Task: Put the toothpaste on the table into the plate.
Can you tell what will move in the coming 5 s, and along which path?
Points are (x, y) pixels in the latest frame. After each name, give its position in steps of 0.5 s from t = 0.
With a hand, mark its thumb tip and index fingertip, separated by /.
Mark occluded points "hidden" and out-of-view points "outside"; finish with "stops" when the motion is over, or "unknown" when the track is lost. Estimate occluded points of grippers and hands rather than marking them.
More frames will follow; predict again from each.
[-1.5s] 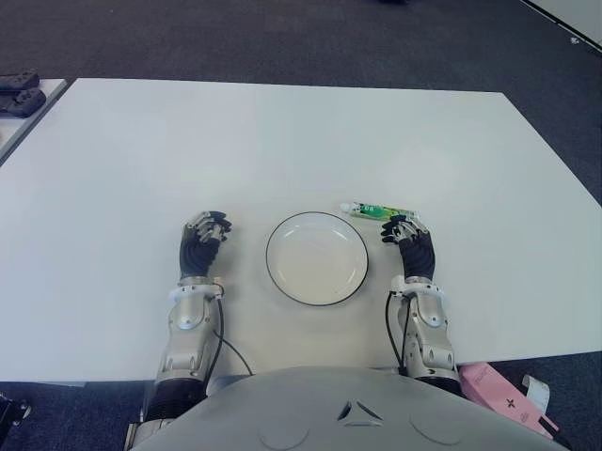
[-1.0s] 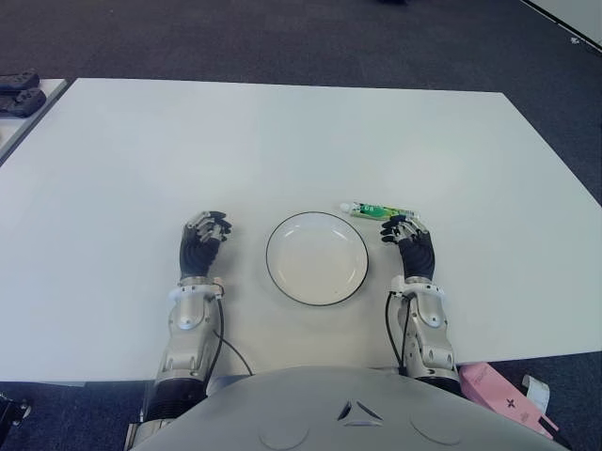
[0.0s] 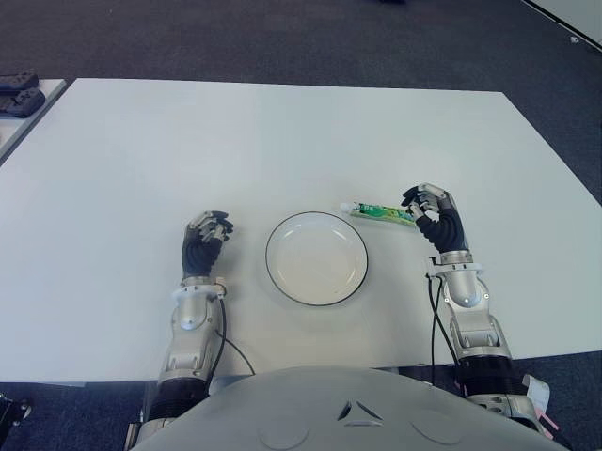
green toothpaste tube: (381, 213) (381, 213) (381, 213) (381, 213) (381, 213) (381, 213) (382, 214) (383, 215) (385, 215) (388, 212) (391, 207)
left robot hand: (220, 228)/(228, 239) (221, 227)/(228, 238) (221, 227)/(229, 237) (221, 226)/(229, 237) (221, 228)/(228, 238) (220, 230)/(227, 241) (218, 232)/(227, 243) (218, 234)/(225, 245) (215, 236)/(224, 247) (214, 238)/(223, 249) (212, 241)/(220, 251)
right robot hand: (413, 205)/(402, 204) (400, 193)/(390, 179) (387, 180)/(378, 154) (373, 179)/(362, 154) (366, 195)/(355, 175) (360, 212)/(350, 192) (364, 223)/(349, 204) (366, 226)/(349, 206) (366, 228)/(351, 207) (368, 224)/(354, 201) (375, 213)/(368, 188)

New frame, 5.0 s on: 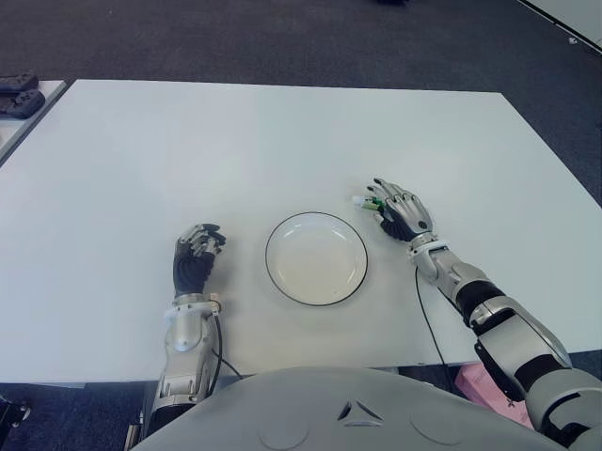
green toothpaste tube: (391, 207) (393, 210) (394, 214) (394, 215) (394, 216) (396, 216) (400, 217) hidden (395, 237) (401, 236) (418, 232)
right robot hand: (375, 213)/(368, 188) (378, 208)/(368, 192) (380, 203)/(368, 195) (381, 201)/(368, 196) (384, 202)/(371, 196) (372, 209)/(364, 195) (356, 224)/(351, 200) (365, 227)/(358, 205) (369, 229)/(359, 208) (377, 226)/(366, 207) (394, 223)/(384, 204)

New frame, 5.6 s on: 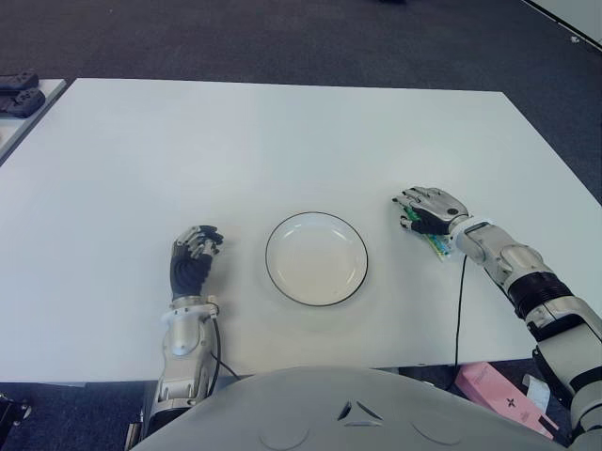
green toothpaste tube: (423, 230) (423, 231) (417, 236) (437, 229) stops
right robot hand: (402, 218)/(393, 199) (403, 218)/(393, 199) (395, 219)/(388, 199) (395, 216)/(386, 204) (398, 214)/(388, 208) (397, 213)/(387, 209) (395, 211)/(383, 206) (391, 208)/(377, 203) (396, 197)/(378, 192) (410, 180)/(388, 177) (418, 180)/(400, 171)

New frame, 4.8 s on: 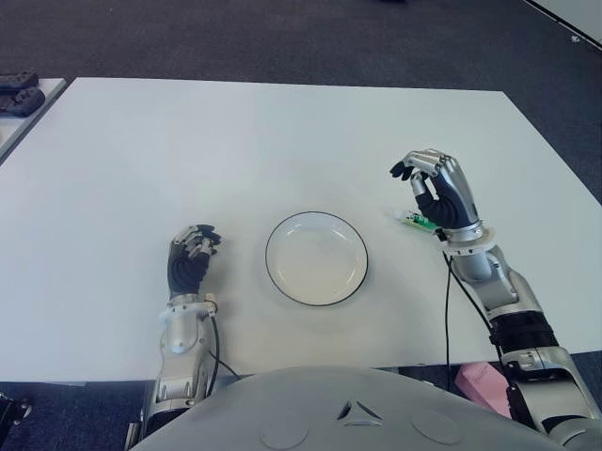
left robot hand: (207, 241)/(216, 252) (206, 241)/(216, 252) (208, 241)/(217, 252) (207, 240)/(216, 251) (207, 240)/(216, 251) (206, 240)/(215, 251) (205, 241)/(214, 252) (203, 243)/(212, 254) (200, 246)/(209, 256) (196, 248)/(206, 258) (196, 247)/(206, 258)
right robot hand: (416, 176)/(392, 174) (422, 187)/(410, 166) (427, 200)/(427, 173) (430, 210)/(434, 190) (423, 225)/(428, 205) (416, 230)/(421, 213) (412, 229)/(419, 212) (409, 225)/(417, 209) (405, 217)/(415, 201) (403, 214)/(416, 197) (401, 213)/(414, 195)

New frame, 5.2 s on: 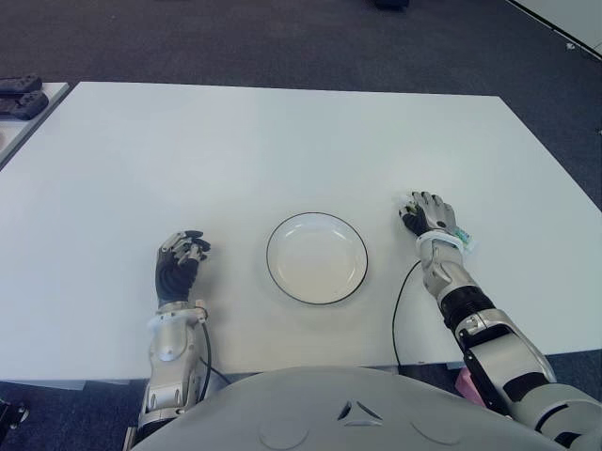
green toothpaste tube: (436, 222) (437, 221) (446, 215) (449, 213) (449, 213) (441, 215) (421, 206) (396, 188) (372, 184) (349, 192) (333, 211)
right robot hand: (401, 212)/(413, 195) (402, 212)/(414, 195) (414, 211)/(420, 196) (418, 212)/(420, 196) (419, 211)/(421, 196) (413, 213)/(413, 198) (399, 207)/(394, 191) (379, 196)/(371, 177) (358, 201)/(344, 181) (339, 219)/(319, 200) (325, 240)/(304, 228)

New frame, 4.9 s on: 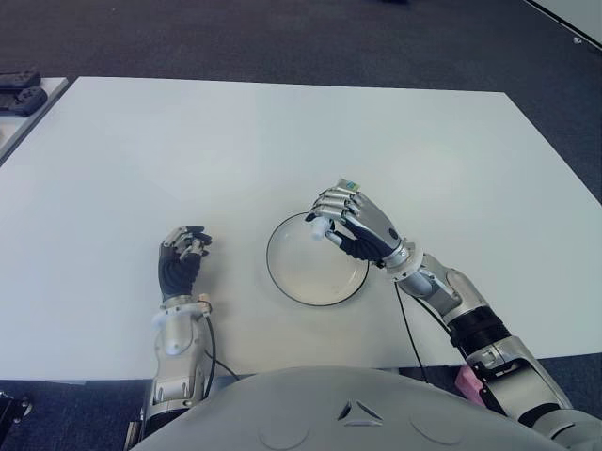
green toothpaste tube: (336, 204) (330, 227) (330, 245) (328, 261) stops
right robot hand: (327, 234)/(306, 219) (321, 251)/(299, 234) (319, 263)/(294, 235) (318, 273)/(290, 235) (312, 276)/(295, 234) (318, 270)/(302, 226) (329, 253)/(325, 194) (355, 217)/(386, 174) (395, 205)/(410, 190) (419, 208)/(418, 198) (411, 209)/(406, 198)

